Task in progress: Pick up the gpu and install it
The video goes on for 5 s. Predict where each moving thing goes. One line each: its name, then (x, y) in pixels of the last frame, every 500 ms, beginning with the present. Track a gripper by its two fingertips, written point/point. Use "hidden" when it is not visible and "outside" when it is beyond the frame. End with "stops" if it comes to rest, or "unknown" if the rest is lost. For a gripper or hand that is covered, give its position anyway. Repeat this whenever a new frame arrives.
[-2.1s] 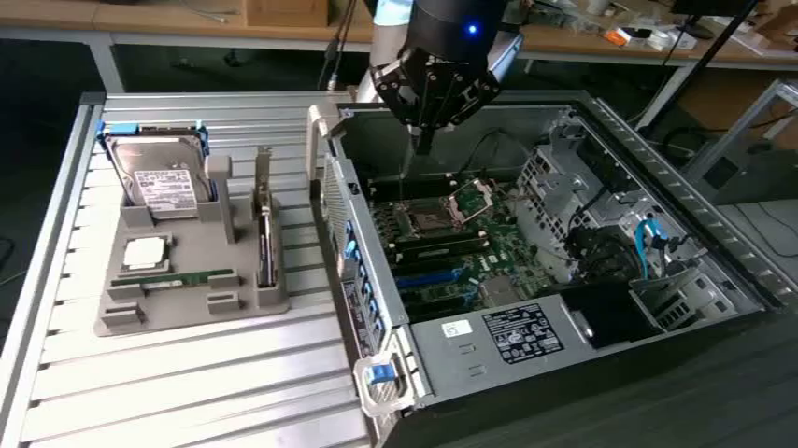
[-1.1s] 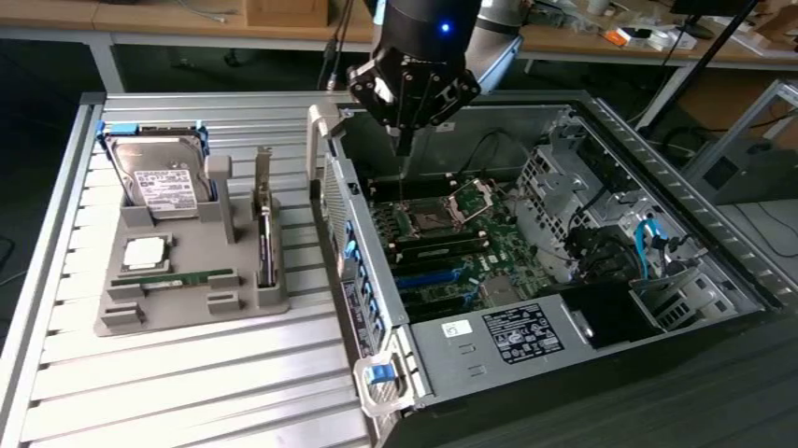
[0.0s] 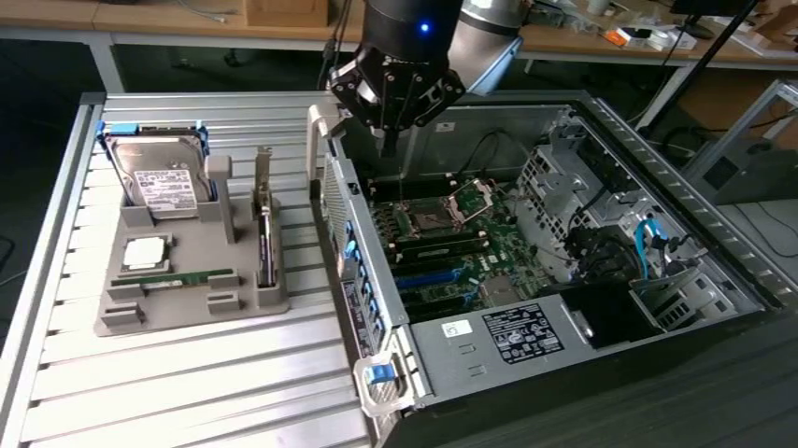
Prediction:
gripper: (386, 151)/(385, 151) (382, 152)/(381, 152) (378, 152)/(378, 152) (376, 152)/(375, 152) (371, 152)/(371, 152) (368, 153)/(368, 153) (365, 153)/(365, 153) (362, 153)/(361, 153) (357, 154)/(357, 154) (352, 154)/(351, 154) (347, 154)/(346, 154)

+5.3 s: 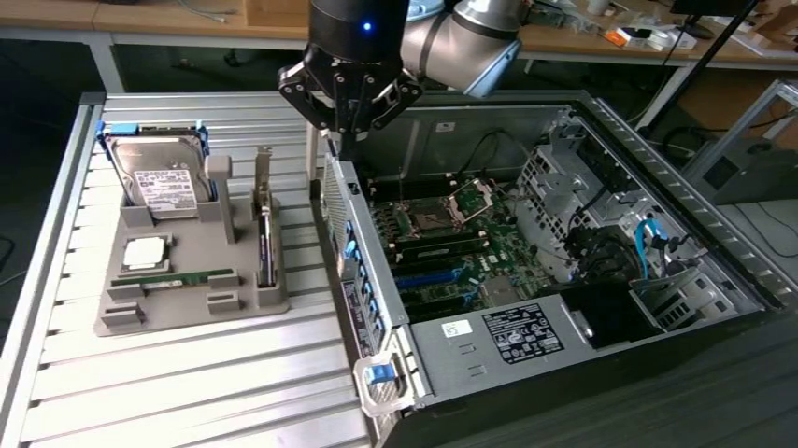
gripper: (345, 154)/(344, 154) (341, 155)/(341, 155) (338, 155)/(337, 155) (334, 155)/(334, 155) (331, 155)/(330, 155) (327, 156)/(327, 156) (324, 156)/(323, 156) (320, 156)/(320, 156) (316, 156)/(316, 156) stops

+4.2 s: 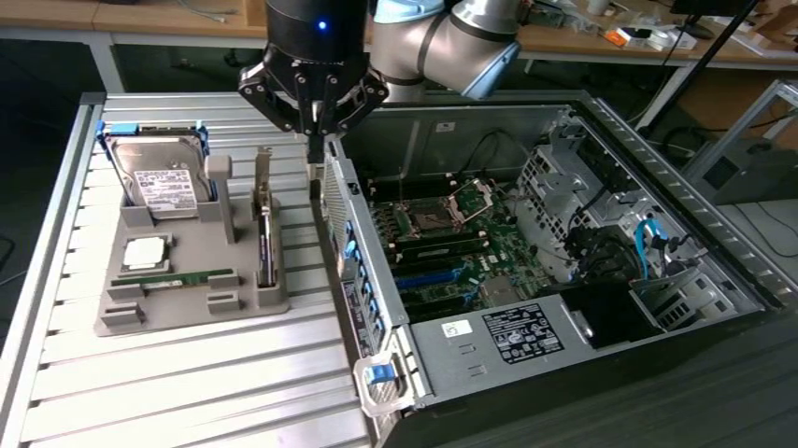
gripper: (314, 157)/(314, 157) (312, 157)/(311, 157) (308, 157)/(308, 157) (304, 157)/(303, 157) (298, 158)/(297, 158) (292, 158)/(292, 158) (283, 159)/(282, 159) (277, 159)/(276, 159) (270, 159)/(270, 159) stops

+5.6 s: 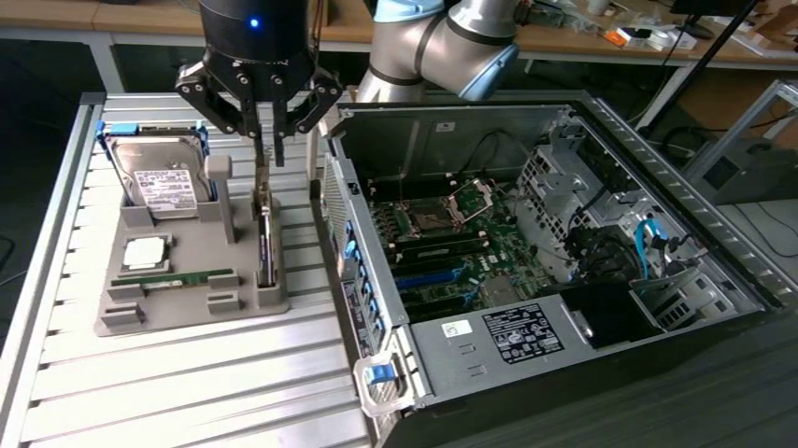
gripper: (275, 159)/(264, 160) (285, 159)/(254, 159) (290, 158)/(249, 159) (287, 159)/(247, 160) (285, 161)/(244, 162) (283, 164)/(243, 165) (282, 166)/(242, 167) (281, 168)/(241, 169) (281, 170)/(241, 171) stops

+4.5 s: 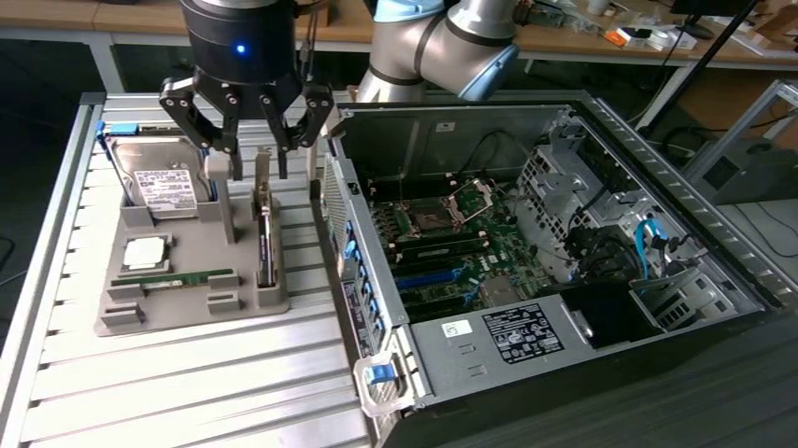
gripper: (280, 172)/(240, 173) (280, 175)/(240, 176) (280, 181)/(241, 182) (280, 186)/(242, 187) (280, 189)/(242, 190) (281, 193)/(243, 194) stops

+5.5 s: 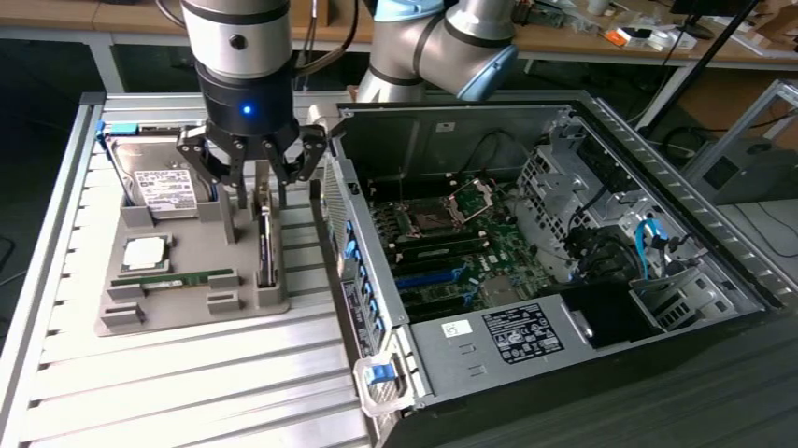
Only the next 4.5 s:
gripper: (279, 201)/(244, 203) (279, 204)/(245, 205) (279, 204)/(245, 205) (279, 206)/(245, 208) (279, 209)/(245, 211) (279, 212)/(246, 214) (279, 216)/(246, 217) (279, 218)/(246, 220) stops

